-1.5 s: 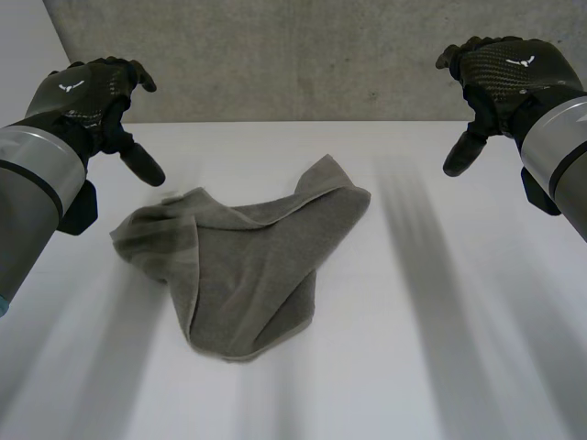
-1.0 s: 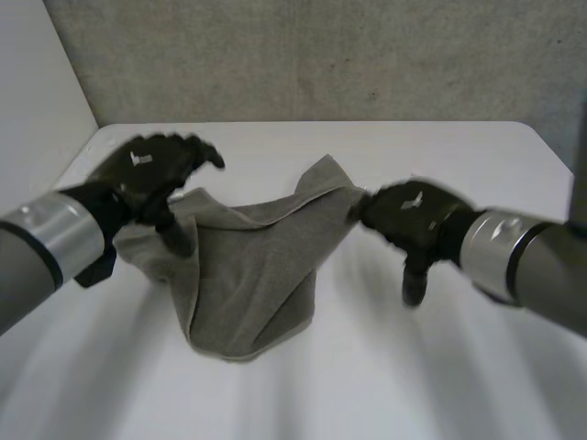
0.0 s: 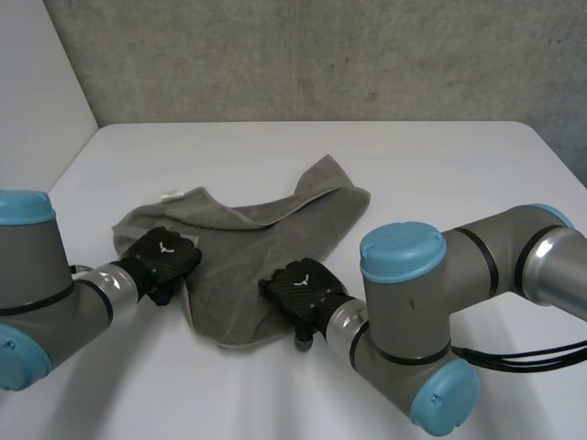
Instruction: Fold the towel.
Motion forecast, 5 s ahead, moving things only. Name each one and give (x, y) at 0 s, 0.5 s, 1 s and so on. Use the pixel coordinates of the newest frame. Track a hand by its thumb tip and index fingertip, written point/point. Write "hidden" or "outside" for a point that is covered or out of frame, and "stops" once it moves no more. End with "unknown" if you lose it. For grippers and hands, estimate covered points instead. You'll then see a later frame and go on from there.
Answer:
gray towel: (241, 256) (265, 217) (288, 178) (306, 170) (298, 286) (301, 286) (321, 243) (310, 153) (306, 65) (302, 182) (302, 208)
left robot hand: (171, 293)/(196, 262) (169, 223)/(186, 191) (167, 152)/(176, 119) (172, 124)/(175, 92) (205, 269)/(214, 240) (204, 269)/(213, 242) (159, 187)/(164, 158) (159, 206)/(162, 185) outside (172, 241)/(187, 203) (165, 245)/(180, 204)
right robot hand: (303, 346)/(263, 289) (341, 238)/(317, 191) (379, 130)/(370, 92) (405, 81)/(404, 51) (385, 265)/(360, 238) (410, 264)/(393, 238) (466, 203)/(443, 181) (472, 203)/(443, 177) outside (438, 245)/(411, 212) (453, 236)/(429, 200)

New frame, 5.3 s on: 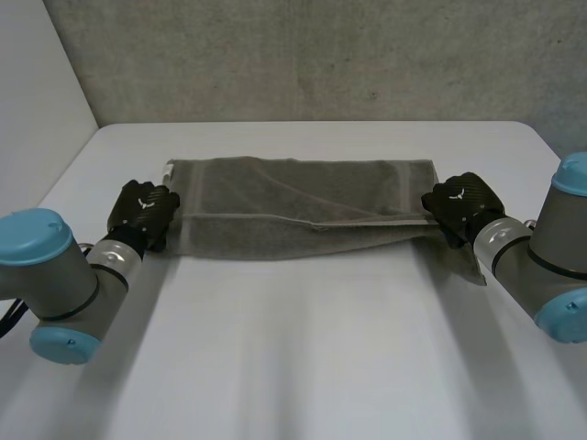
gray towel: (301, 209) (303, 210) (305, 211) (307, 221) (312, 228) (310, 228) (307, 227) (316, 228) (347, 229) (333, 229) (318, 229)
left robot hand: (160, 247)/(175, 205) (121, 217)/(131, 181) (122, 220)/(131, 183) (90, 206)/(98, 184) (119, 191)/(127, 170) (142, 203)/(149, 160) (158, 224)/(164, 164) (168, 245)/(176, 179) (171, 249)/(180, 180) (197, 260)/(213, 191) (224, 270)/(246, 202)
right robot hand: (452, 243)/(428, 206) (455, 262)/(432, 231) (471, 266)/(449, 239) (500, 243)/(469, 213) (483, 197)/(453, 173) (463, 189)/(432, 148) (458, 218)/(426, 166) (482, 260)/(454, 216) (526, 221)/(506, 185) (476, 244)/(453, 200) (426, 267)/(401, 214)

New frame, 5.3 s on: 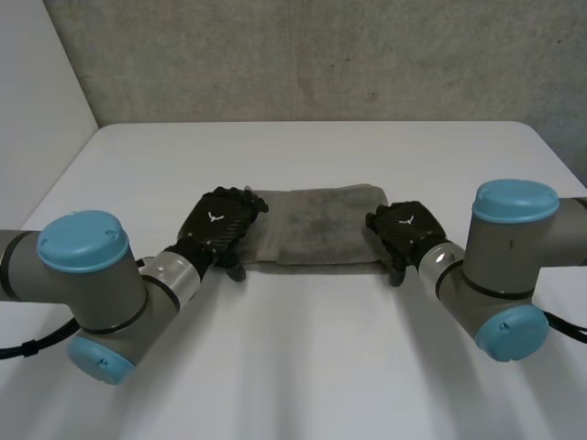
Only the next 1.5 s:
gray towel: (309, 229) (318, 233) (341, 245) (295, 247)
left robot hand: (239, 277)/(266, 209) (237, 276)/(263, 208) (230, 273)/(254, 201) (222, 268)/(242, 195)
right robot hand: (395, 281)/(370, 223) (397, 267)/(378, 231) (413, 267)/(388, 230) (272, 313)/(239, 280)

